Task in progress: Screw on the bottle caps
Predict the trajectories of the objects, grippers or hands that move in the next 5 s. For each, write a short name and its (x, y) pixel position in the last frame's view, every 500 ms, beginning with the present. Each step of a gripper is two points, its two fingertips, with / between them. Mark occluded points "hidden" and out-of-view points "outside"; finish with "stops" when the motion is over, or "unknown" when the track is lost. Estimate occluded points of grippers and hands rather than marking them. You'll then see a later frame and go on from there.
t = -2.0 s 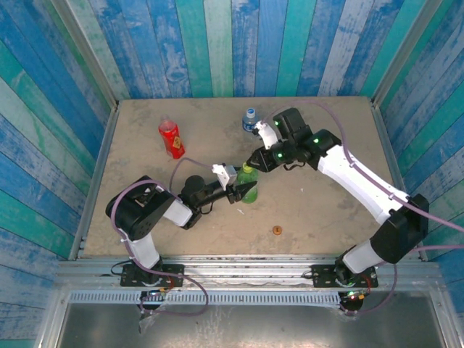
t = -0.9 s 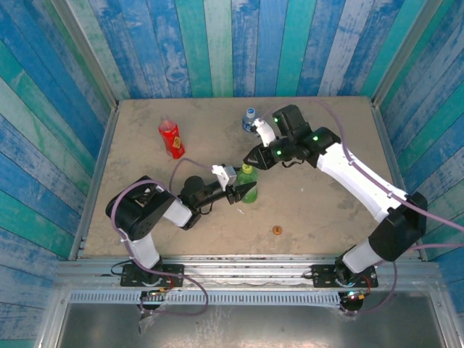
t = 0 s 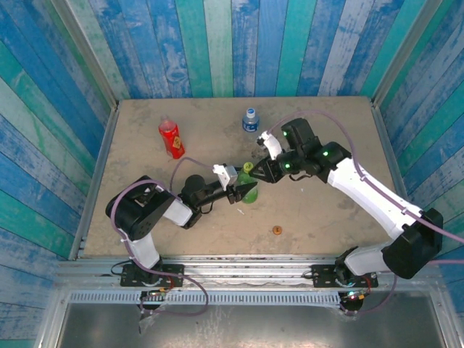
green plastic bottle: (248, 184) (248, 184) (247, 184) (246, 185) (246, 186) (245, 185) (245, 189) (246, 196) (247, 199) (247, 188) (244, 169)
yellow-green bottle cap: (248, 167) (248, 168) (252, 172) hidden hidden hidden hidden (252, 183) (253, 186) (251, 172) (246, 150)
robot's left gripper: (248, 170)/(256, 183) (248, 170)/(256, 183) (248, 171)/(255, 185) (249, 178)/(255, 193) (248, 179)/(254, 195) (248, 179)/(253, 195) (243, 175)/(250, 189) (246, 181)/(252, 195) (256, 189)/(256, 206) (254, 186)/(256, 202) (241, 146)/(253, 156)
robot's right gripper: (250, 174)/(254, 171) (250, 166)/(252, 164) (258, 182)/(266, 170) (260, 193)/(261, 172) (255, 187)/(254, 174) (255, 186)/(254, 177) (249, 178)/(254, 174) (256, 186)/(260, 167) (253, 193)/(250, 177) (251, 189)/(250, 181) (241, 143)/(247, 138)

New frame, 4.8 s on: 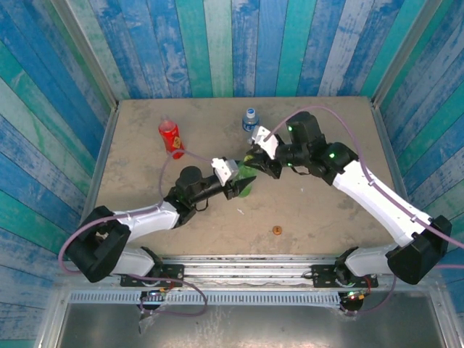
green plastic bottle: (246, 178) (242, 159) (246, 178) (247, 187) (244, 160) (243, 157) (246, 182) (248, 190) (248, 190) (248, 184) (248, 182)
yellow-green bottle cap: (249, 159) (243, 140) (249, 165) (250, 176) (242, 144) (241, 140) (247, 170) (249, 180) (249, 180) (249, 172) (249, 169)
robot's left gripper: (246, 163)/(254, 176) (239, 144)/(251, 154) (249, 166)/(254, 182) (253, 176)/(254, 193) (241, 146)/(252, 158) (236, 142)/(249, 151) (248, 169)/(253, 185) (253, 179)/(255, 196) (253, 179)/(255, 195) (251, 169)/(256, 185) (252, 169)/(255, 186)
robot's right gripper: (245, 163)/(248, 156) (239, 140)/(248, 135) (248, 173)/(254, 154) (247, 181)/(248, 173) (237, 147)/(242, 141) (234, 139)/(241, 135) (246, 167)/(256, 149) (245, 185)/(248, 172) (246, 184)/(248, 175) (246, 172)/(249, 164) (253, 177)/(263, 159)

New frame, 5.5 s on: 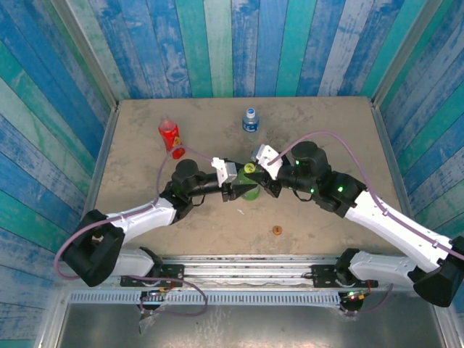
green plastic bottle: (249, 183) (270, 159) (274, 138) (275, 121) stops
yellow-green bottle cap: (249, 168) (273, 139) (278, 116) (278, 99) hidden (279, 101) stops
red-label plastic bottle: (171, 138) (171, 138) (171, 138) (171, 138) (171, 138) (171, 138) (171, 138) (171, 138) (175, 139) (206, 156) (227, 170)
robot's left gripper: (252, 169)/(256, 185) (229, 162)/(245, 182) (209, 161)/(230, 175) (198, 159)/(220, 170) (172, 145)/(196, 150) (153, 126)/(177, 124) (157, 123)/(181, 122) (161, 124)/(180, 123) (167, 124)/(183, 125) (206, 136)/(218, 146) (235, 159)/(240, 174)
robot's right gripper: (246, 174)/(249, 166) (267, 144)/(273, 140) (276, 102)/(283, 100) (273, 103)/(281, 100) (270, 102)/(289, 95) (255, 134)/(274, 121) (253, 139)/(272, 126) (253, 141)/(271, 128) (255, 142)/(273, 128) (260, 141)/(280, 128) (264, 143)/(284, 130)

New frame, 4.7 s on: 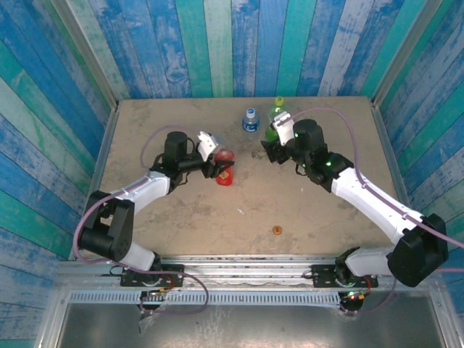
red-label plastic bottle: (225, 166) (229, 173) (231, 176) (231, 176) (231, 176) (232, 176) (233, 178) (235, 181) (237, 185) stops
robot's left gripper: (225, 149)/(233, 162) (234, 156)/(240, 174) (220, 156)/(235, 175) (212, 160)/(233, 174) (221, 159)/(241, 171) (226, 159)/(241, 168) (229, 162)/(242, 170) (234, 164)/(243, 176) (239, 170)/(245, 184) stops
robot's right gripper: (263, 142)/(282, 129) (265, 144)/(285, 130) (266, 145)/(286, 132) (265, 146)/(285, 133) (265, 148)/(285, 135) (266, 149)/(285, 136) (265, 149)/(285, 136) (269, 169)/(288, 160) (269, 219)/(285, 209) (272, 231)/(282, 224) (272, 231)/(279, 227)

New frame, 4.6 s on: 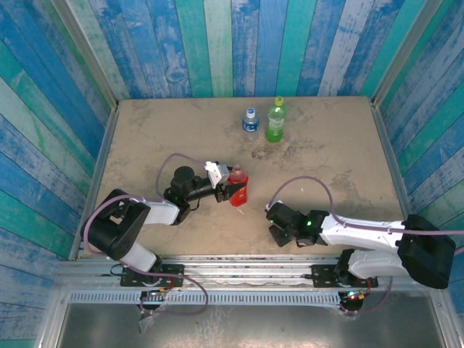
robot's right gripper: (272, 232)/(282, 226) (272, 232)/(279, 227) (273, 231)/(279, 227) (262, 208)/(268, 203) (251, 173)/(258, 168) (240, 169)/(247, 164) (237, 173)/(242, 167) (236, 172)/(241, 167) (236, 175)/(243, 169) (233, 176)/(246, 166) (240, 166)/(247, 161)

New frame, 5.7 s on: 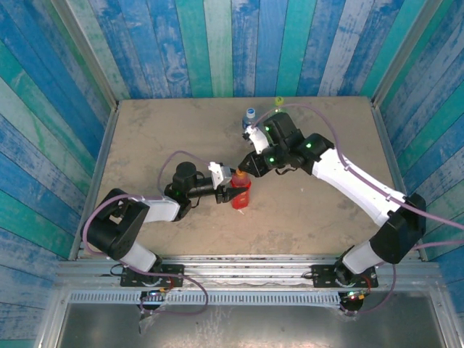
orange bottle cap: (240, 172) (240, 171) (240, 171) (241, 172) (240, 171) (240, 171) (243, 173) (252, 179) stops
robot's left gripper: (243, 174)/(247, 188) (244, 174)/(248, 189) (244, 174)/(248, 189) (244, 175)/(248, 189) (243, 174)/(247, 188) (243, 174)/(247, 188) (246, 173)/(250, 188) (251, 180)/(254, 195) stops
robot's right gripper: (240, 169)/(242, 167) (244, 182)/(247, 180) (241, 168)/(245, 166) (243, 171)/(244, 170) (246, 178)/(249, 176) (240, 168)/(242, 167) (249, 183)/(254, 177) (265, 194)/(265, 175) (256, 190)/(254, 175) (253, 186)/(252, 176) (252, 186)/(251, 178)

